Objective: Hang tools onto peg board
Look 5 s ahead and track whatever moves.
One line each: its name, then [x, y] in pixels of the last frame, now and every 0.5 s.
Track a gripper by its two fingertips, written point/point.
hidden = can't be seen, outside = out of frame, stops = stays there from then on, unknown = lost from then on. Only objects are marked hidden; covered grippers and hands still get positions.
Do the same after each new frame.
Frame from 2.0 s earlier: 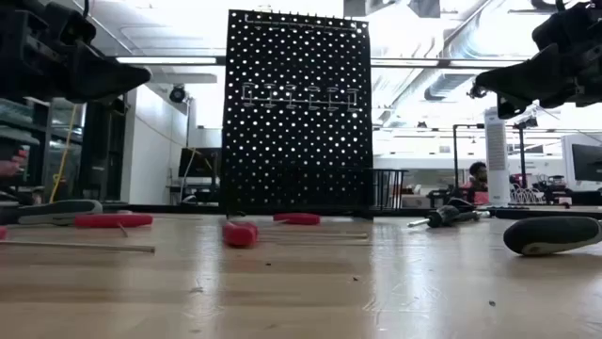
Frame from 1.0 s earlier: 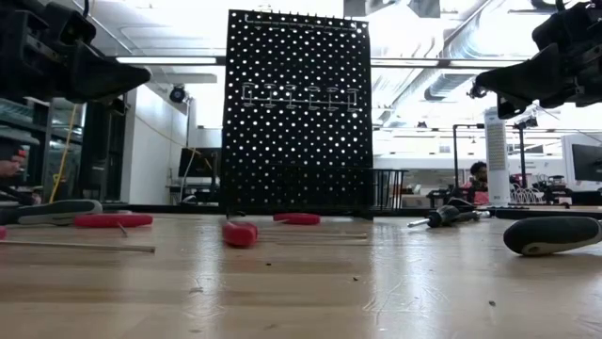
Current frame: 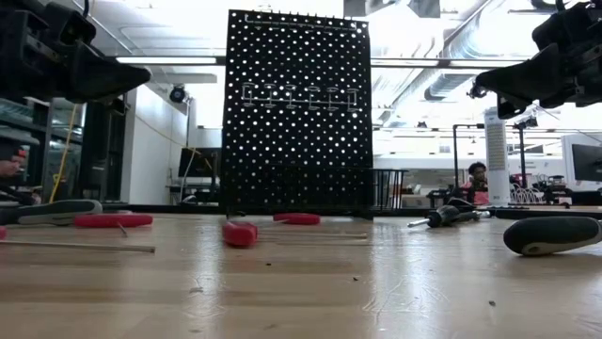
black-handled screwdriver: [438, 218] [438, 218] [438, 218] [438, 218] [438, 218] [438, 218] [438, 218] [438, 218] [438, 218] [438, 218] [452, 218]
robot's left gripper: [148, 78]/[148, 78] [148, 78]/[148, 78] [148, 78]/[148, 77] [148, 78]/[148, 78] [148, 78]/[148, 78] [149, 71]/[149, 71] [153, 20]/[153, 20] [177, 85]/[177, 85] [158, 150]/[166, 137] [148, 177]/[171, 163] [144, 181]/[167, 169]
robot's right gripper: [478, 82]/[478, 82] [478, 82]/[478, 82] [478, 82]/[478, 82] [477, 72]/[477, 72] outside [539, 22]/[539, 22] [498, 60]/[498, 60] [451, 133]/[460, 139] [446, 190]/[479, 199] [436, 213]/[469, 222] [450, 230]/[462, 232]

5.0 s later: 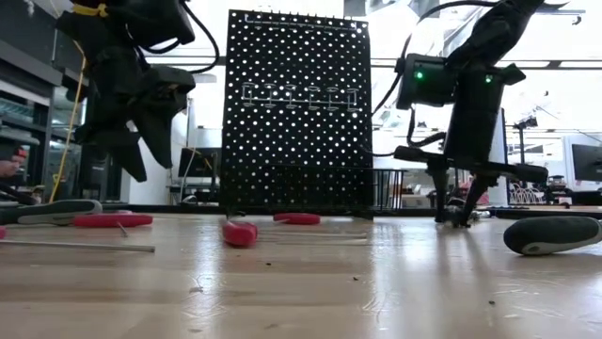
black-handled screwdriver: [452, 218] [414, 123] [376, 28] [363, 8] [357, 6] [350, 5] [347, 8] [346, 13] stops
robot's left gripper: [144, 181]/[167, 169] [187, 117]/[204, 92] [213, 62]/[224, 35] [218, 35]/[227, 10] [218, 30]/[227, 6] [216, 32]/[227, 11] [217, 31]/[227, 10] [217, 30]/[227, 9] [217, 30]/[227, 10] [208, 14]/outside outside
robot's right gripper: [450, 230]/[462, 232] [422, 94]/[431, 98] [369, 0]/[375, 6] [344, 20]/[350, 22] outside outside outside [340, 4]/[346, 7] outside/[356, 10] outside outside

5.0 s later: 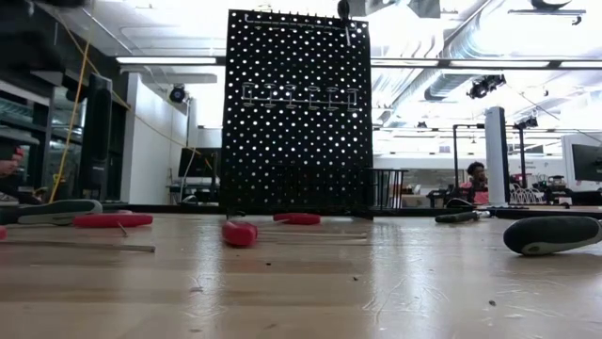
blue T-handle hex key: hidden hidden hidden [49, 239] [58, 237] [56, 237] [44, 234] [36, 231] [36, 231] [20, 227] [35, 231]
red T-handle hex key: [114, 221] [114, 221] [114, 221] [129, 221] [176, 219] stops
long red T-handle hex key: [42, 242] [42, 242] [42, 242] [110, 224] [137, 218] stops

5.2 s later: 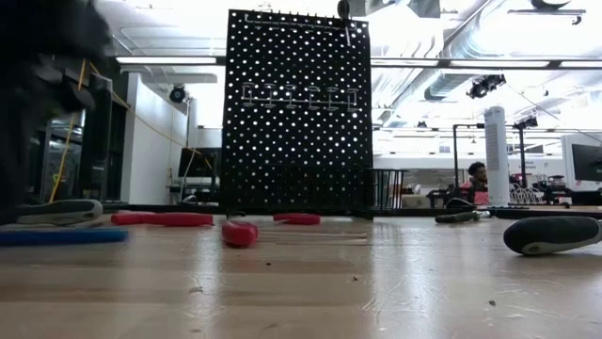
blue T-handle hex key: [52, 235] [66, 235] [80, 234] [84, 234] [85, 234] [78, 235] [79, 237] [118, 242] [157, 246] [165, 247] [165, 247]
small red T-handle hex key: [259, 234] [259, 234] [259, 234] [259, 234] [259, 234] [259, 234] [261, 233] [274, 233] [287, 232] stops
robot's left gripper: outside [52, 161]/[52, 161] [104, 192]/[104, 192] [118, 218]/[118, 218] [108, 240]/[108, 240] [101, 229]/[101, 229] [9, 226]/[9, 226] [96, 260]/[96, 260] [177, 170]/[177, 170] [118, 176]/[118, 176] outside
robot's right gripper: outside outside [367, 53]/[367, 54] [428, 73]/[428, 73] [438, 67]/[438, 67] [408, 85]/[408, 85] [401, 87]/[401, 87] [408, 82]/[408, 82] [427, 37]/[427, 37] [446, 94]/[446, 94] [381, 113]/[381, 113]

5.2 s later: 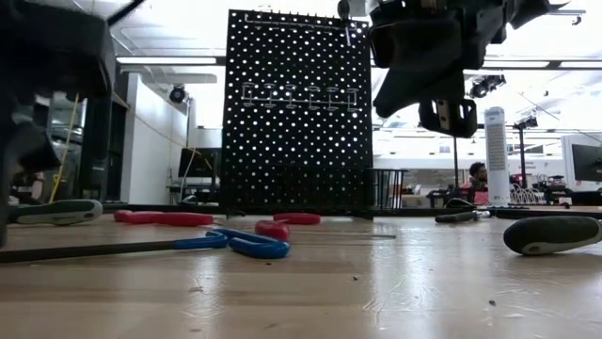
blue T-handle hex key: [165, 247] [198, 247] [209, 244] [212, 243] [264, 256] [285, 260] [287, 260] [317, 273] [335, 284] [348, 292] [355, 295]
small red T-handle hex key: [290, 232] [313, 231] [327, 229] [329, 229] stops
robot's left gripper: outside [75, 312]/[75, 312] [186, 196]/[186, 196] [244, 236]/[244, 236] [323, 258]/[323, 258] [362, 170]/[363, 170] [373, 211]/[373, 211] [386, 248]/[386, 248] [394, 151]/[394, 151] [57, 20]/[57, 20] [74, 287]/[74, 287]
robot's right gripper: [380, 113]/[380, 113] [391, 112]/[391, 112] [402, 145]/[403, 150] [373, 125]/[373, 125] [396, 114]/[396, 115] [433, 134]/[433, 134] [435, 101]/[435, 101] [440, 87]/[440, 87] [441, 62]/[441, 62] [474, 101]/[474, 102] [387, 158]/[387, 158]

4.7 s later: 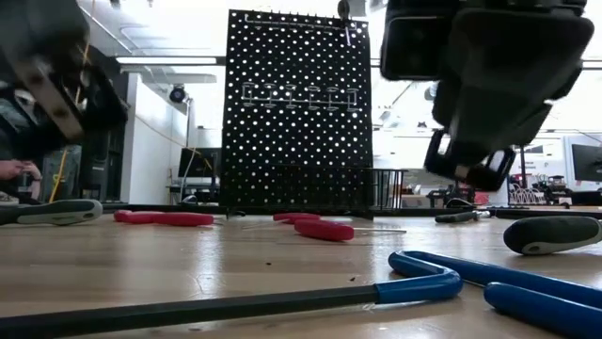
blue T-handle hex key: [353, 296] [358, 295] [416, 289] [467, 291] [493, 301] [499, 303] [496, 308] [503, 308] [518, 303] [533, 299] [536, 294]
robot's left gripper: outside outside [229, 313]/[229, 313] [289, 284]/[289, 284] [296, 266]/[296, 266] [350, 219]/[350, 219] [383, 275]/[383, 275] [416, 285]/[416, 285] [434, 271]/[434, 271] [438, 279]/[438, 279] [431, 277]/[431, 277]
robot's right gripper: [458, 158]/[458, 158] [373, 181]/[373, 181] [461, 283]/[461, 283] outside outside outside outside outside outside outside outside

